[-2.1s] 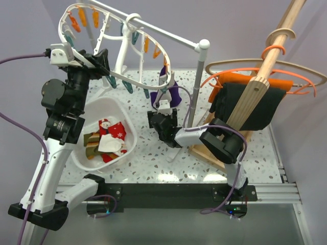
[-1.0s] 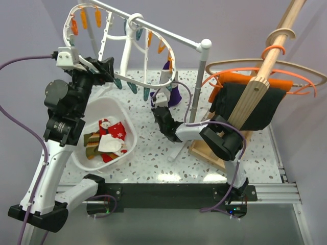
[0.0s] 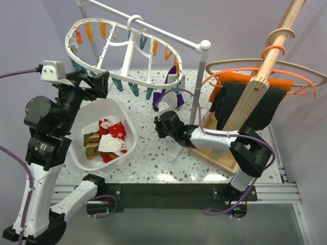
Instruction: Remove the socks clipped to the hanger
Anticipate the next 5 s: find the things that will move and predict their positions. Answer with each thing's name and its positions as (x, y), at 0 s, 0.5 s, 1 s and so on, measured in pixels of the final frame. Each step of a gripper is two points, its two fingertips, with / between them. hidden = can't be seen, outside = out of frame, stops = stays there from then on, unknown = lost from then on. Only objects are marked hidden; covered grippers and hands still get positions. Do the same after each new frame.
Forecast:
purple sock: (169, 91) (169, 88) (170, 88) (172, 86) (171, 86) (171, 87) (171, 89) (171, 94) (169, 103) (166, 111) (165, 115)
white sock: (173, 91) (177, 88) (177, 88) (179, 85) (176, 87) (176, 87) (174, 88) (175, 91) (177, 95) (177, 98) (177, 100)
robot's left gripper: (84, 70)/(107, 71) (69, 74)/(93, 71) (73, 83)/(95, 84) (84, 90)/(105, 93) (84, 92)/(104, 96) (86, 92)/(106, 96) (96, 89)/(114, 96) (95, 82)/(113, 88) (98, 72)/(120, 72) (80, 59)/(107, 57) (62, 71)/(87, 75)
robot's right gripper: (156, 129)/(156, 129) (152, 135)/(153, 134) (150, 121)/(166, 118) (152, 103)/(167, 104) (160, 105)/(160, 105) (165, 112)/(166, 112) (171, 117)/(171, 117) (171, 122)/(171, 122) (170, 125)/(171, 125) (165, 134)/(165, 134) (162, 140)/(162, 140)

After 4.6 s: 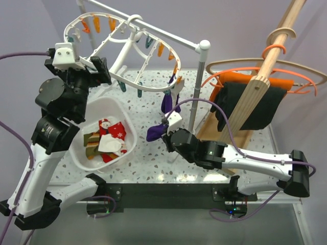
white oval clip hanger: (122, 53) (122, 54) (123, 55) (123, 55) (124, 55) (126, 54) (128, 54) (130, 53) (131, 53) stops
purple sock: (166, 112) (165, 117) (164, 121) (163, 124) (159, 125) (149, 124) (140, 123) (134, 124) (134, 125) (138, 124) (152, 122)
white sock: (177, 99) (177, 100) (178, 103) (178, 106) (177, 109) (174, 113) (169, 116) (161, 119) (159, 120) (161, 119) (161, 120)
robot's left gripper: (75, 59)/(103, 58) (75, 88)/(96, 97) (120, 124)/(134, 134) (138, 134)/(147, 144) (142, 139)/(147, 155) (138, 140)/(139, 147) (125, 134)/(125, 134) (111, 129)/(111, 129) (113, 128)/(113, 128) (117, 129)/(118, 130) (139, 133)/(144, 138)
robot's right gripper: (163, 136)/(163, 136) (161, 143)/(161, 143) (161, 147)/(161, 147) (154, 146)/(154, 146) (145, 147)/(145, 147) (131, 145)/(131, 145) (135, 140)/(142, 131) (159, 111)/(174, 102) (165, 113)/(178, 103) (166, 112)/(167, 110) (162, 111)/(162, 111)

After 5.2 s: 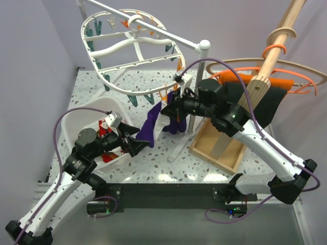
purple sock: (159, 121) (166, 121) (173, 122) (173, 123) (173, 121) stops
white sock: (161, 121) (161, 123) (160, 125) (159, 126) (159, 122) (158, 125) (149, 134) (110, 127) (107, 135) (121, 144) (119, 143)
robot's left gripper: (140, 130)/(149, 142) (145, 119)/(153, 134) (160, 125)/(163, 131) (159, 127)/(159, 127) (159, 129)/(159, 129) (159, 130)/(159, 130) (151, 133)/(151, 133) (112, 124)/(112, 124) (99, 127)/(118, 123) (107, 129)/(124, 126) (139, 140)/(144, 148)
robot's right gripper: (162, 111)/(162, 111) (159, 113)/(159, 113) (159, 114)/(159, 114) (160, 111)/(167, 106) (159, 100)/(171, 94) (157, 98)/(164, 95) (159, 96)/(160, 95) (157, 99)/(160, 97) (157, 117)/(173, 108) (164, 142)/(177, 132) (165, 163)/(173, 153)

